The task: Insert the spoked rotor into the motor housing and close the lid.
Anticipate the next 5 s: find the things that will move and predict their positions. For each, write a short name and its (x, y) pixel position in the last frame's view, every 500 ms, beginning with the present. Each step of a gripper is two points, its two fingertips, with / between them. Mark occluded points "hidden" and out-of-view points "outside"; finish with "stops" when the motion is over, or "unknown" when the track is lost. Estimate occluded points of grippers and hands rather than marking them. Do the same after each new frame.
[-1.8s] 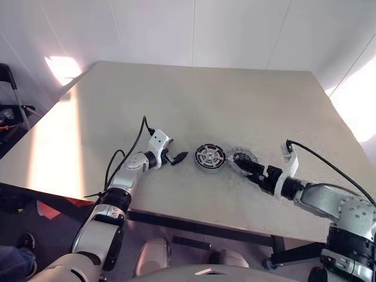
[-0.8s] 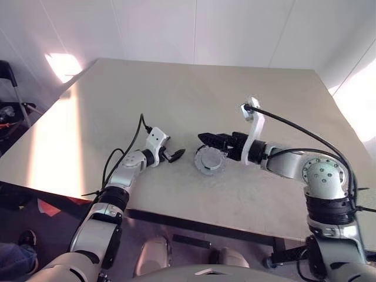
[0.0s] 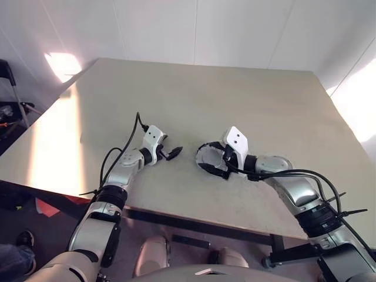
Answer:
right gripper: (198, 164)/(206, 144) (200, 163)/(209, 145) (202, 161)/(211, 145) (203, 157)/(213, 143) (203, 156)/(213, 142) (203, 156)/(213, 142) (206, 159)/(215, 144) (208, 161)/(217, 146) (209, 165)/(217, 148) stops

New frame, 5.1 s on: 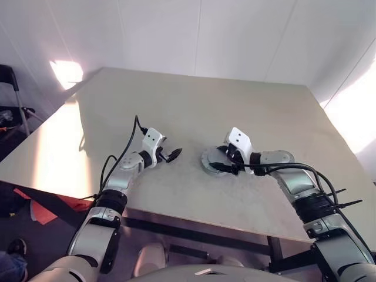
gray round lid: (216, 159) (212, 157) (207, 156) (210, 149) (214, 147) stops
round motor housing: (216, 162) (212, 160) (209, 159) (210, 151) (214, 150) stops
left gripper: (182, 149)/(167, 138) (182, 147)/(167, 136) (183, 146)/(167, 135) (182, 146)/(167, 135) (182, 146)/(167, 135) (182, 147)/(167, 136) (183, 147)/(167, 137) (185, 146)/(169, 137) (192, 138)/(177, 132) (198, 145)/(189, 145) (203, 130)/(194, 136)
right gripper: (209, 164)/(216, 147) (205, 161)/(213, 146) (201, 158)/(210, 145) (203, 152)/(214, 137) stops

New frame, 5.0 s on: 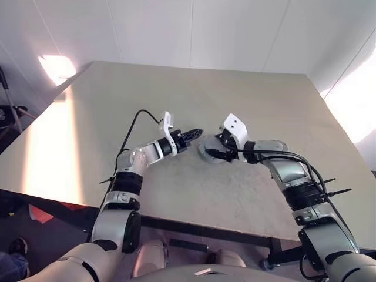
gray round lid: (213, 147) (213, 148) (211, 145) (212, 146) (211, 146) (209, 146) (209, 141) (211, 126) (209, 109) (200, 102) (195, 99)
round motor housing: (213, 149) (213, 150) (211, 147) (212, 148) (211, 148) (209, 148) (209, 144) (211, 129) (209, 112) (200, 105) (196, 102)
left gripper: (203, 130)/(194, 136) (206, 138)/(199, 144) (203, 138)/(197, 144) (204, 138)/(197, 144) (202, 137)/(196, 143) (200, 136)/(194, 143) (191, 133)/(186, 140) (178, 121)/(173, 129) (176, 106)/(175, 120) (184, 97)/(188, 115) (188, 91)/(191, 112)
right gripper: (205, 150)/(214, 136) (206, 152)/(218, 136) (211, 141)/(222, 131) (229, 145)/(235, 149) (222, 142)/(228, 149) (215, 140)/(222, 149) (212, 133)/(217, 145) (215, 118)/(218, 132) (213, 102)/(216, 116) (204, 93)/(208, 109) (199, 89)/(205, 106)

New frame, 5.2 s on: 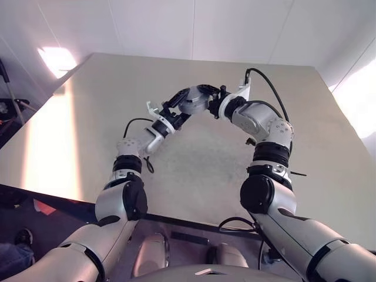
gray round lid: (193, 98) (193, 99) (156, 108) (126, 114) (120, 119) (126, 116) (119, 119) stops
round motor housing: (194, 101) (194, 102) (157, 110) (127, 116) (121, 121) (127, 119) (120, 122) stops
left gripper: (190, 89)/(193, 112) (190, 92)/(190, 109) (154, 101)/(154, 116) (117, 103)/(119, 118) (107, 98)/(106, 112) (155, 94)/(137, 93) (196, 132)/(180, 119) (192, 128)/(177, 117) (190, 126)/(174, 115) stops
right gripper: (197, 87)/(203, 105) (197, 87)/(203, 105) (217, 82)/(223, 100) (218, 89)/(225, 106) (211, 94)/(222, 104) (221, 95)/(237, 89) (243, 126)/(257, 118) (238, 125)/(251, 116) (234, 123)/(248, 115) stops

